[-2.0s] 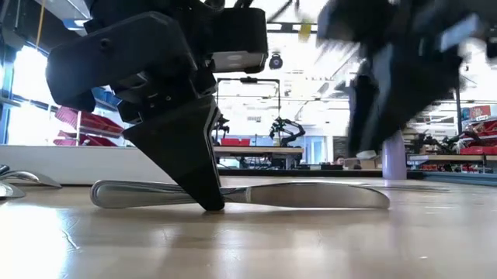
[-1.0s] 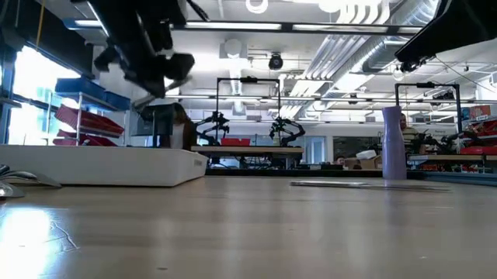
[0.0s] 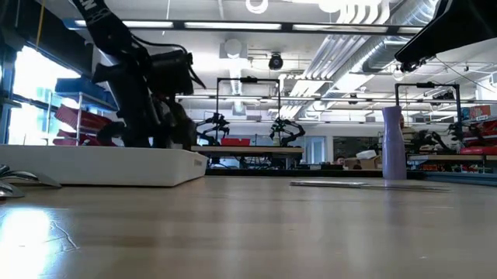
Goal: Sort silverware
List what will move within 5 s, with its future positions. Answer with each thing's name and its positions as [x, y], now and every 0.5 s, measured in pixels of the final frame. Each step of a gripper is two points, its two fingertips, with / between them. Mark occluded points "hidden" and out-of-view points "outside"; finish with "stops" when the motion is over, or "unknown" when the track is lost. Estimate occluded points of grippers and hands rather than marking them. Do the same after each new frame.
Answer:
silver table knife: [368, 186] [368, 186] [362, 186] [349, 188] [342, 193] [335, 194] [329, 192] [328, 192] [332, 193] [336, 193] [323, 193]
robot's left gripper: [158, 163]/[164, 163] [186, 87]/[195, 84] [206, 14]/[210, 10] [228, 20]/[230, 16] [295, 85]/[297, 84] [286, 174]/[288, 177] [278, 183]/[278, 185] [270, 179]/[271, 183] [258, 201]/[259, 206] [260, 209]/[260, 210] [251, 179]/[251, 180]
robot's right gripper: [397, 61]/[395, 61] [400, 101]/[396, 100] [377, 171]/[377, 171] [377, 201]/[377, 201] [360, 154]/[360, 154] [407, 202]/[407, 202] [416, 186]/[416, 186] [416, 158]/[416, 158] [438, 190]/[435, 197] [430, 173]/[429, 193] [420, 176]/[422, 190]

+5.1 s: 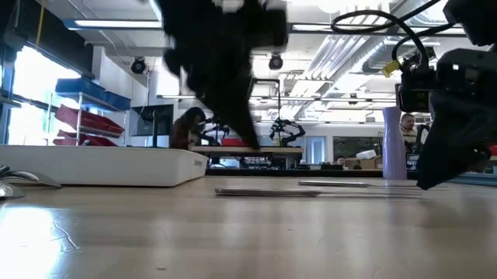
silver table knife: [318, 193] [318, 193] [344, 190] [343, 191] [342, 192] [334, 196] [336, 195] [338, 194] [340, 192] [337, 190] [330, 188]
robot's left gripper: [260, 151]/[260, 152] [329, 172]/[329, 172] [333, 214]/[333, 215] [345, 211]/[345, 211] [353, 208]/[353, 208] [346, 195]/[346, 195] [297, 166]/[297, 166] [323, 206]/[323, 206] [343, 207]/[343, 207] [347, 200]/[347, 200] [332, 137]/[332, 137]
robot's right gripper: [417, 173]/[419, 188] [393, 159]/[394, 177] [373, 187]/[372, 213] [362, 200]/[363, 217] [367, 201]/[371, 220] [365, 198]/[370, 218] [361, 198]/[367, 217] [348, 196]/[357, 213] [337, 186]/[345, 205] [359, 218]/[359, 223] [365, 226]/[365, 226]

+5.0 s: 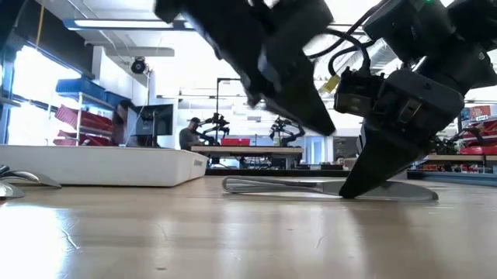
silver table knife: [330, 188] [335, 189] [334, 189] [254, 105] [198, 105] [170, 122] hidden hidden hidden hidden hidden
robot's left gripper: [332, 137]/[332, 137] [295, 190]/[301, 197] [294, 208]/[294, 209] [264, 132]/[264, 132] [176, 72]/[176, 72] [168, 146]/[168, 146] [165, 149]/[174, 147] [190, 62]/[195, 59] [210, 3]/[210, 3] [252, 31]/[252, 31] [283, 70]/[283, 70]
robot's right gripper: [365, 226]/[365, 226] [371, 220]/[371, 220] [374, 209]/[371, 211] [381, 10]/[377, 21] [400, 11]/[397, 18] [389, 33]/[387, 39] [392, 35]/[388, 42] [389, 143]/[392, 142] [391, 184]/[391, 184] [380, 189]/[380, 189] [380, 196]/[380, 196]

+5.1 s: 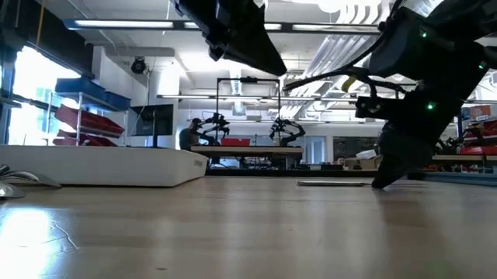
silver table knife: [367, 184] [362, 184] [350, 189] [349, 192] [348, 193] [346, 194] [340, 193] [333, 193] [338, 192] [358, 191] [377, 190]
robot's left gripper: [284, 73]/[284, 73] [283, 104]/[283, 104] [279, 111]/[279, 111] [296, 129]/[297, 129] [288, 198]/[291, 202] [292, 200]/[293, 200] [291, 202]/[291, 202] [296, 145]/[296, 145] [341, 181]/[341, 181] [373, 211]/[373, 211] [375, 201]/[375, 201]
robot's right gripper: [379, 195]/[379, 195] [360, 174]/[360, 174] [344, 189]/[344, 189] [354, 127]/[354, 127] [456, 184]/[456, 184] [455, 202]/[449, 205] [434, 179]/[434, 193] [423, 178]/[426, 191] [405, 190]/[407, 208] [399, 184]/[396, 206] [398, 199]/[393, 215]

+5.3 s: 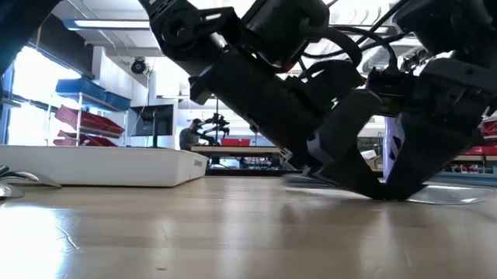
silver table knife: [388, 190] [371, 189] [357, 188] [321, 179] [245, 157] [169, 136] hidden hidden hidden hidden hidden
robot's left gripper: [376, 195]/[376, 195] [341, 150]/[344, 150] [313, 204]/[315, 207] [285, 190]/[285, 190] [189, 61]/[189, 61] [167, 139]/[167, 139] [155, 161]/[161, 159] [129, 119]/[136, 115] outside outside outside
robot's right gripper: [395, 219]/[394, 220] [393, 211]/[393, 211] [390, 206]/[390, 206] [373, 95]/[370, 90] [401, 39]/[402, 36] [396, 69]/[398, 65] [400, 73]/[401, 69] [400, 73]/[400, 69] stops

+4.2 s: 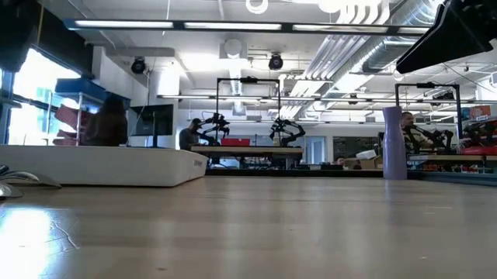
silver spoon: [8, 190] [6, 188] [10, 186] [22, 91] [113, 73] [141, 116] hidden hidden hidden hidden hidden
robot's left gripper: outside outside outside outside [138, 55]/[138, 55] [153, 101]/[153, 101] [124, 145]/[124, 145] [122, 153]/[127, 155] [64, 118]/[75, 122] outside outside

